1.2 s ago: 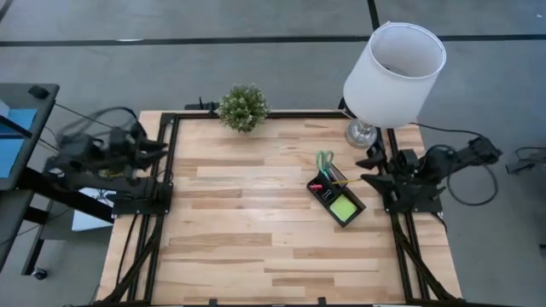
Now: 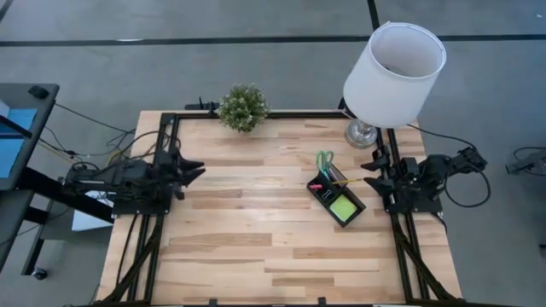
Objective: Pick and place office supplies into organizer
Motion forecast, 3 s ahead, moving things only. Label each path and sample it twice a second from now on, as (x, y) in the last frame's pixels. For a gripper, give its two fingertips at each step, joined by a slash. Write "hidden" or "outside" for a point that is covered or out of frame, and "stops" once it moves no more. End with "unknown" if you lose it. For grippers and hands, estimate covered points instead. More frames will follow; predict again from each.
robot's left gripper: (205, 164)/(206, 169) (200, 177)/(202, 182) stops

